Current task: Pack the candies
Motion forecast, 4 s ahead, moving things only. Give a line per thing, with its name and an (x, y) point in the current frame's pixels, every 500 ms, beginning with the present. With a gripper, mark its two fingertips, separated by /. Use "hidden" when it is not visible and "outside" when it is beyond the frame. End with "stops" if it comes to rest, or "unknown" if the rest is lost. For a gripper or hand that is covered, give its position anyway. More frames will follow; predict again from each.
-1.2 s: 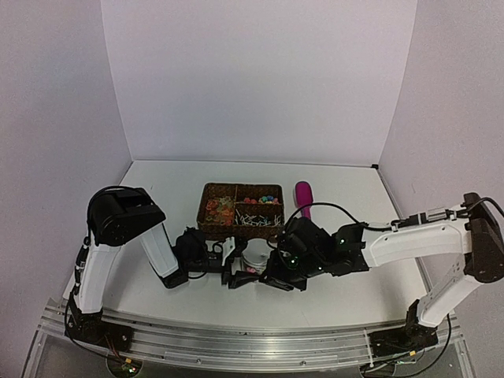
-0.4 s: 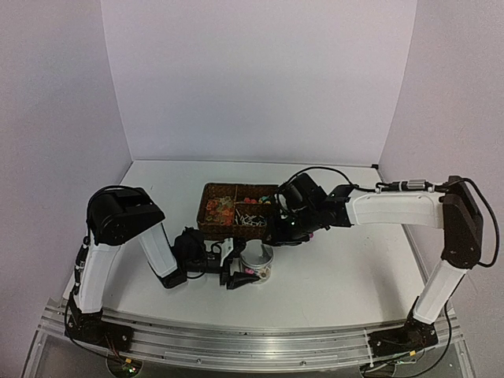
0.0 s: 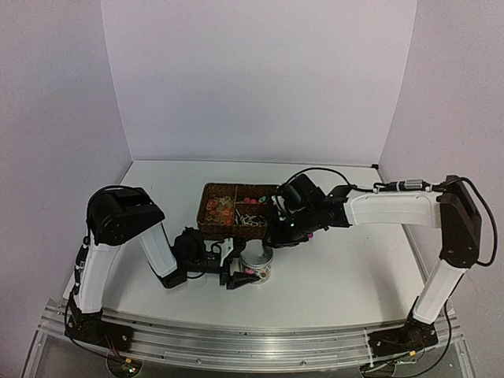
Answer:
robot's left gripper: (255, 253)/(258, 277) (256, 254)/(259, 278) (257, 257)/(259, 281) (257, 258)/(257, 282) (256, 255)/(257, 279) (255, 255)/(256, 282) (254, 254)/(253, 283) (240, 257)/(237, 288) (194, 213)/(203, 238)
robot's right gripper: (264, 243)/(271, 242) (266, 247)/(268, 247) (271, 259)/(273, 259) (269, 262)/(270, 262) (255, 294)/(260, 296) (267, 245)/(285, 256) (282, 232)/(302, 243) (295, 208)/(316, 219) (330, 155)/(351, 166)

